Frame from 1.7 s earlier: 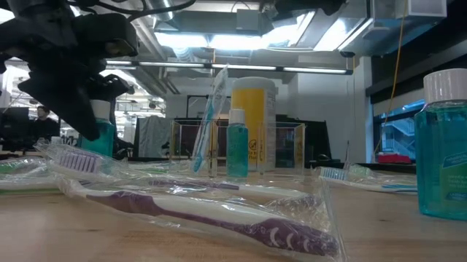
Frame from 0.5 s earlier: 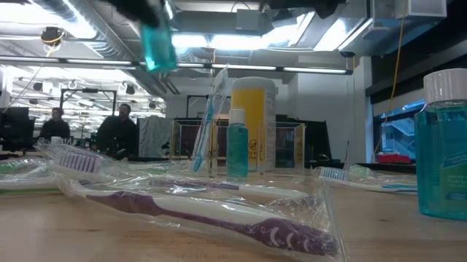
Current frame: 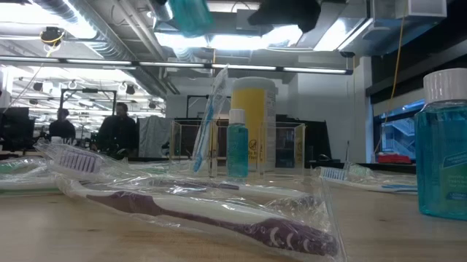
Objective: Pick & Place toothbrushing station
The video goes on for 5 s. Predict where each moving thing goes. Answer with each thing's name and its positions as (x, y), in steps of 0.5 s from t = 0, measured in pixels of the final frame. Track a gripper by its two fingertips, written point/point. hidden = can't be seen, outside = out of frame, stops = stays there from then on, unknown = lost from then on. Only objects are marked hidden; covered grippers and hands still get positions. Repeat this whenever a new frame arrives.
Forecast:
small blue mouthwash bottle: (187, 9) (204, 7) (222, 6) (229, 6) (229, 7) (232, 8) (245, 3) hidden hidden hidden hidden
robot's left gripper: outside (218, 0)/outside outside outside outside outside outside outside outside outside outside
robot's right gripper: outside/(251, 24) (228, 8)/(235, 35) (224, 4)/(229, 30) (226, 14)/(227, 20) (226, 14)/(227, 19) (228, 20)/(229, 24) (241, 4)/(242, 9) outside outside outside outside

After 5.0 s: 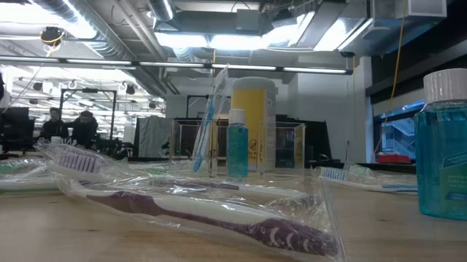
small blue mouthwash bottle: hidden hidden hidden hidden hidden hidden hidden (217, 9) (219, 8) (224, 8) (233, 6)
robot's left gripper: outside outside outside outside outside outside outside (218, 2)/outside (224, 10)/(223, 5) (228, 5)/outside outside

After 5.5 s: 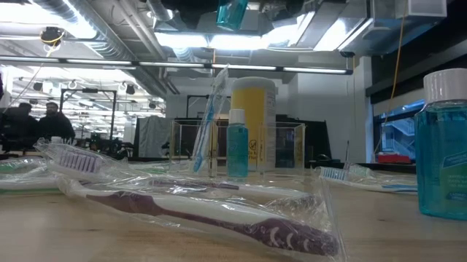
small blue mouthwash bottle: (233, 7) (233, 7) (233, 7) (239, 9) (252, 14) (268, 31) (251, 70) (247, 103) (242, 135) (242, 142) (242, 143)
robot's left gripper: (239, 1)/outside (238, 3)/outside (239, 4)/outside (240, 8)/outside (235, 24)/(237, 10) (220, 44)/(220, 33) (207, 39)/(206, 30) (205, 36)/(204, 27) stops
robot's right gripper: outside outside outside outside outside (263, 14)/(265, 22) (245, 59)/(248, 65) (240, 96)/(244, 100) (233, 122)/(237, 126) (232, 126)/(237, 129) (232, 126)/(238, 130)

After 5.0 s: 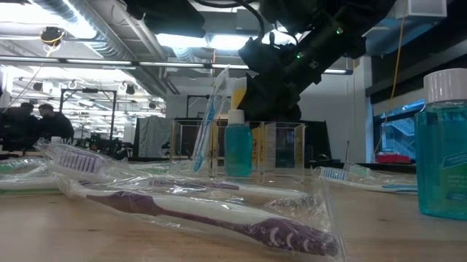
wrapped light green toothbrush: (390, 177) (390, 177) (390, 177) (390, 177) (390, 177) (390, 177) (390, 177) (390, 177) (390, 177) (392, 169) (395, 156)
robot's left gripper: (205, 35)/(205, 25) (205, 34)/(205, 24) (204, 31)/(202, 20) (202, 31)/(200, 20) (201, 27)/(196, 15) (200, 26)/(195, 12) (196, 33)/(190, 17) (194, 32)/(188, 14) (190, 27)/(182, 8) stops
robot's right gripper: (232, 126)/(238, 130) (229, 106)/(241, 117) (224, 85)/(231, 95) outside (375, 6)/(374, 14) (403, 86)/(403, 97) (397, 144)/(403, 149) (394, 184)/(401, 183) (399, 190)/(402, 189) (400, 187)/(400, 187) (402, 161)/(402, 161)

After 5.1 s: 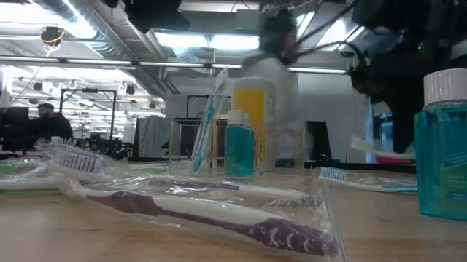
wrapped light green toothbrush: (396, 154) (359, 79) (317, 32) (297, 28) (283, 50) (273, 84) (272, 107) (272, 116) (270, 121) (266, 124) (266, 124)
robot's left gripper: (190, 28)/(181, 8) (191, 27)/(182, 8) (190, 27)/(182, 8) (190, 27)/(181, 7) (192, 24)/(184, 4) (191, 23)/(182, 2) (192, 22)/(182, 1) (192, 22)/(183, 1) (192, 22)/(183, 1) (192, 21)/(181, 0) (139, 37)/(118, 11)
robot's right gripper: (398, 152)/(398, 152) (353, 71)/(353, 71) (300, 4)/(300, 4) (305, 10)/(305, 10) (279, 31)/(279, 31) (268, 73)/(268, 73) (267, 94)/(267, 94) (267, 99)/(267, 100) (267, 101)/(270, 105) (266, 92)/(271, 104) (286, 13)/(283, 34)

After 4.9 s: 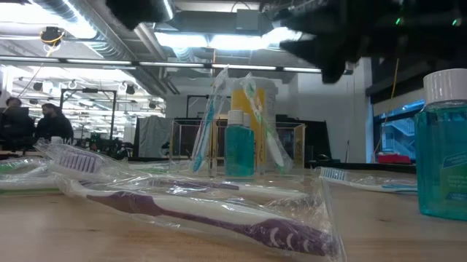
wrapped green toothbrush: (18, 169) (18, 169) (18, 169) (18, 169) (18, 169) (18, 164) (18, 155) (19, 146) (79, 30) hidden hidden
robot's left gripper: (163, 21)/outside (50, 101)/(3, 92) (42, 153)/outside (24, 157)/outside (9, 180)/outside outside outside (20, 153)/(15, 154) (113, 20)/(110, 20) outside outside
robot's right gripper: (281, 28)/(279, 47) (291, 8)/(287, 27) (294, 3)/(288, 22) (294, 8)/(288, 27) (293, 13)/(288, 29) (293, 15)/(289, 28) (293, 15)/(289, 27) (294, 13)/(289, 27) (294, 14)/(290, 26) outside outside

